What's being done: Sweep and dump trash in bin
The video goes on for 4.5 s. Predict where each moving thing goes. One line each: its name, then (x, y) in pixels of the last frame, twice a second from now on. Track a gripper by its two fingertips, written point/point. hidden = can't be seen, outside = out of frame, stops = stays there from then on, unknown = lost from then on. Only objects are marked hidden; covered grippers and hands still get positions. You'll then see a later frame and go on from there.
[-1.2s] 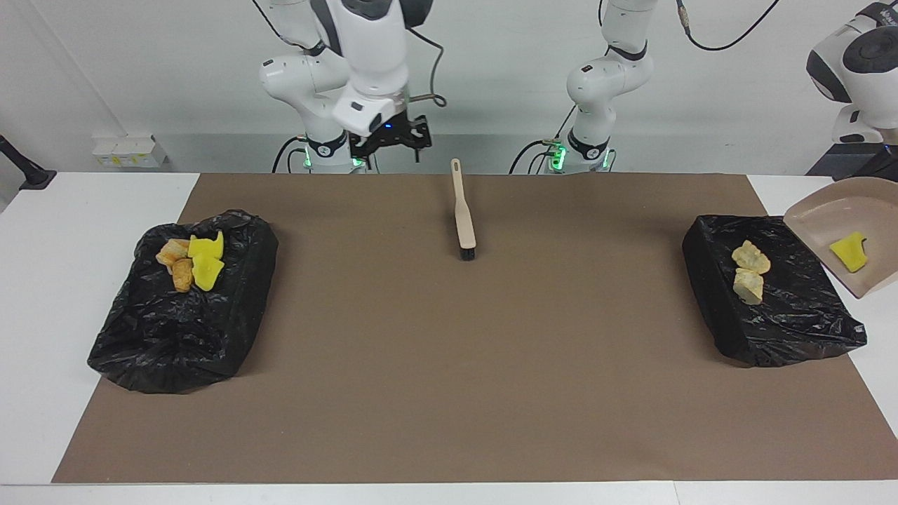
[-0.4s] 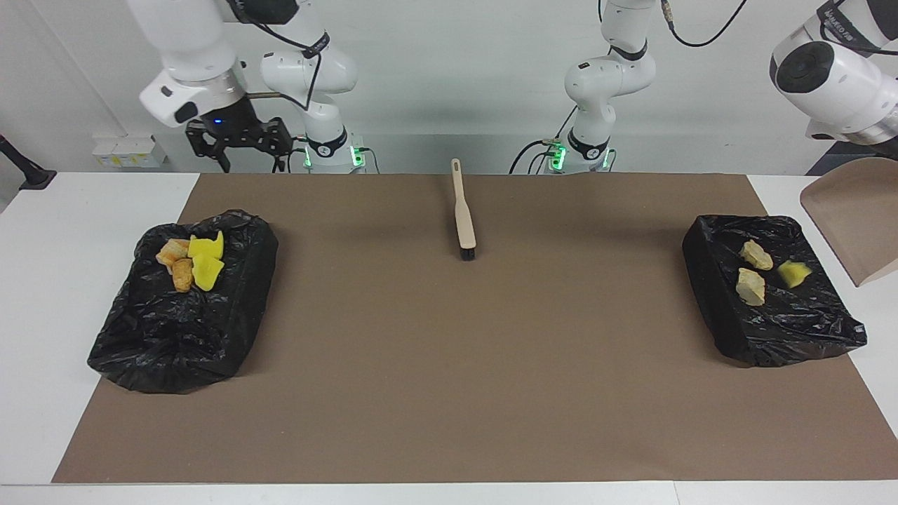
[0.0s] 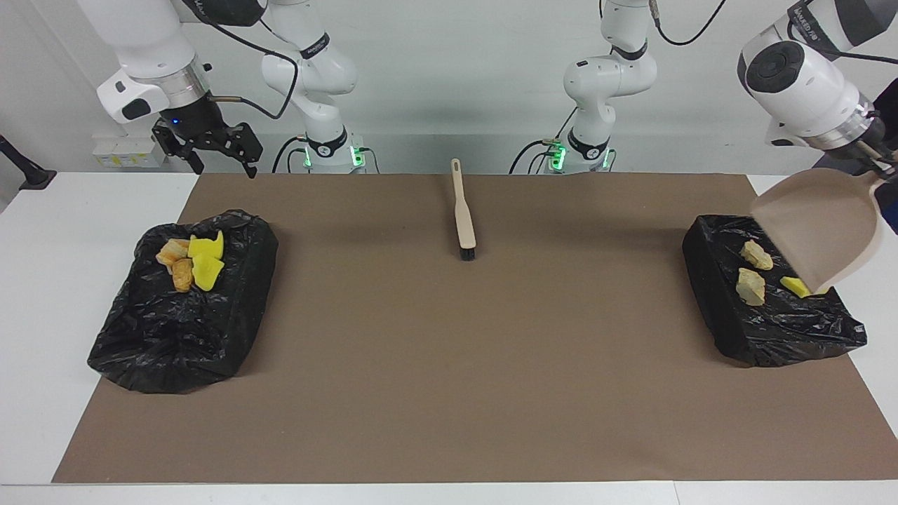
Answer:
beige dustpan: (822, 226) (689, 258) (588, 302) (519, 327) (484, 347) (477, 348) stops
robot's left gripper: (883, 165)/(895, 175) (725, 202)/(739, 209) (596, 248)/(610, 251) (519, 269)/(532, 271) (471, 293)/(484, 292) (463, 294)/(476, 293) (463, 297)/(490, 295) (522, 265)/(566, 265) (626, 209)/(677, 214) (694, 149)/(751, 155)

